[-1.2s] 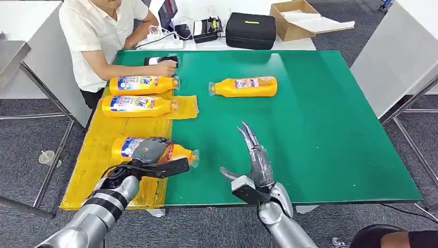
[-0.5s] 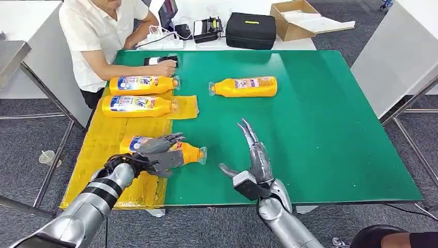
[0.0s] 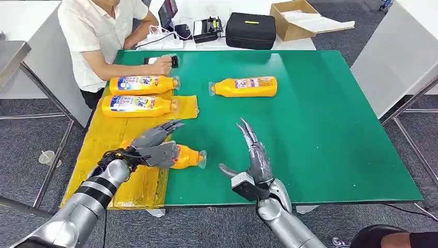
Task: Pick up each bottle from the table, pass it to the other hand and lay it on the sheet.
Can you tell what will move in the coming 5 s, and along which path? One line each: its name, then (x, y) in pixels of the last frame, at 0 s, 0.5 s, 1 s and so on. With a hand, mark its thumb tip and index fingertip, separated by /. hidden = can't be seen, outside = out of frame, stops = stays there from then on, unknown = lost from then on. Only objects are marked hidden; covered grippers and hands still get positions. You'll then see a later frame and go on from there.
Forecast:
orange detergent bottle: (162, 154) (162, 154) (162, 154) (162, 154) (151, 140) (137, 121) (136, 120) stops
orange detergent bottle: (244, 87) (248, 88) (260, 117) (267, 135) (268, 135) (268, 133) (258, 127) (248, 121) (223, 126) (187, 139) (171, 143)
left robot hand: (175, 159)/(184, 123) (176, 166)/(179, 124) (178, 165)/(172, 119) (181, 161)/(169, 114) (182, 159)/(169, 111) (183, 157)/(169, 110) (186, 158)/(171, 116) (189, 158)/(173, 121) (192, 159)/(176, 124) (197, 160)/(180, 124) (198, 158)/(182, 121)
right robot hand: (219, 165)/(237, 123) (259, 157)/(267, 117) (279, 151)/(284, 117) (279, 149)/(284, 115) (276, 148)/(280, 117) (273, 146)/(277, 121) (263, 145)/(268, 118) (253, 144)/(260, 116) (232, 152)/(238, 120) (204, 165)/(206, 129) (190, 171)/(192, 132)
person's hand: (168, 58)/(172, 59) (206, 75)/(211, 84) (230, 108)/(234, 119) (213, 132)/(213, 144) (177, 124)/(177, 136) (151, 104)/(153, 113) (161, 85)/(164, 91) (171, 67)/(174, 70) (175, 59)/(179, 61) stops

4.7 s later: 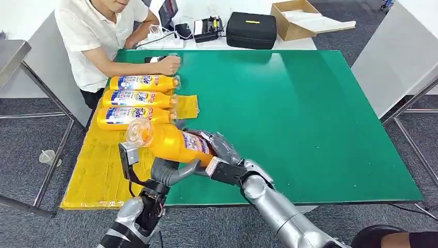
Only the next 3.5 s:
orange detergent bottle: (173, 144) (169, 143) (163, 138) (152, 133) (143, 129) (148, 133) (153, 136) (155, 138)
left robot hand: (199, 161)/(181, 124) (196, 156)/(182, 119) (188, 149)/(176, 123) (179, 139)/(166, 119) (168, 133)/(154, 117) (164, 140)/(159, 121) (160, 146)/(163, 124) (158, 150)/(166, 126)
right robot hand: (192, 171)/(193, 132) (188, 171)/(191, 132) (183, 173)/(186, 130) (183, 175)/(185, 128) (189, 169)/(193, 128) (196, 164)/(208, 123) (204, 159)/(223, 117) (208, 156)/(233, 114)

